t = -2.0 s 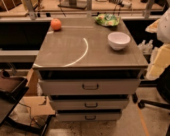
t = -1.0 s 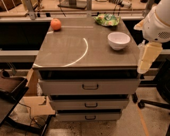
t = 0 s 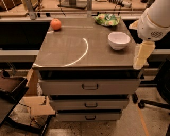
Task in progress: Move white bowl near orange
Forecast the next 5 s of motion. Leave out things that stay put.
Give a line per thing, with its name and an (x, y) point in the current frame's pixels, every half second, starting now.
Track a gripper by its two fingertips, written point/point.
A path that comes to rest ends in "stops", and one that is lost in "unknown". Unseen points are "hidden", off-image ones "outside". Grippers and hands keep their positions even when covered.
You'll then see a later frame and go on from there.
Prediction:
robot gripper: (129, 27)/(137, 68) (128, 27)/(135, 62) (128, 29)/(134, 60) (125, 31)/(131, 61) (123, 33)/(129, 61) (121, 34)/(128, 62) (120, 35)/(128, 62) (119, 39)/(125, 60) (120, 43)/(124, 58) (120, 45)/(122, 53) (119, 45)/(121, 51)

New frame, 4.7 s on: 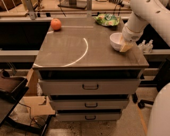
white bowl: (121, 42) (120, 41) (117, 35) (112, 27) (101, 21) (87, 18) (79, 17) (75, 19) (73, 23) (73, 27) (73, 29)
robot gripper: (120, 46)/(121, 51) (119, 45)/(121, 50) (117, 39)/(118, 44) (113, 30)/(115, 35) (103, 25)/(105, 30) (91, 22)/(93, 26) (83, 21)/(85, 26) (78, 23)/(81, 28) (77, 27)/(79, 31) (76, 31)/(78, 35) (76, 32)/(78, 36)

